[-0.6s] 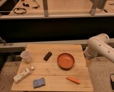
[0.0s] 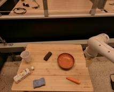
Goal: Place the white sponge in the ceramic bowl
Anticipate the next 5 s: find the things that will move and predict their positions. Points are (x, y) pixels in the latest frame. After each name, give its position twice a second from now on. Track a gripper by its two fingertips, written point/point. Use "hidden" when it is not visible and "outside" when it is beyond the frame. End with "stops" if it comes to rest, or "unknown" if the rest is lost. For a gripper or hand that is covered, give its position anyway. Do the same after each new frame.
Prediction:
robot's right gripper: (88, 66)/(85, 53) (88, 66)/(85, 54) (85, 66)/(83, 55) (80, 67)/(77, 56) (74, 69)/(71, 57) (72, 70)/(68, 59) (69, 71)/(63, 60) (64, 72)/(59, 60) (62, 72)/(55, 61) (60, 72)/(53, 62) (59, 72)/(51, 63)

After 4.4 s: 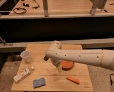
robot's right gripper: (61, 72)/(53, 62) (59, 72)/(51, 62) (57, 72)/(49, 64) (55, 73)/(47, 65) (54, 73)/(44, 66) (52, 75)/(42, 68) (51, 76)/(40, 70) (50, 77)/(39, 72) (50, 77)/(39, 74) (50, 78)/(38, 75) (49, 78)/(38, 76)

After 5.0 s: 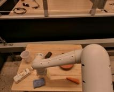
blue-gray sponge: (39, 83) (40, 82) (40, 80) (41, 79) (42, 78) (42, 76) (43, 75) (44, 74) (44, 72) (45, 71) (46, 70)
robot's right gripper: (49, 78)/(38, 76) (49, 79)/(37, 77) (48, 79)/(37, 78) (48, 80)/(37, 79) (46, 80)/(37, 80) (44, 80)/(39, 79) (42, 77)/(41, 77) (44, 75)/(41, 75) (45, 71)/(43, 71) (47, 68)/(46, 67) (50, 66)/(49, 65)

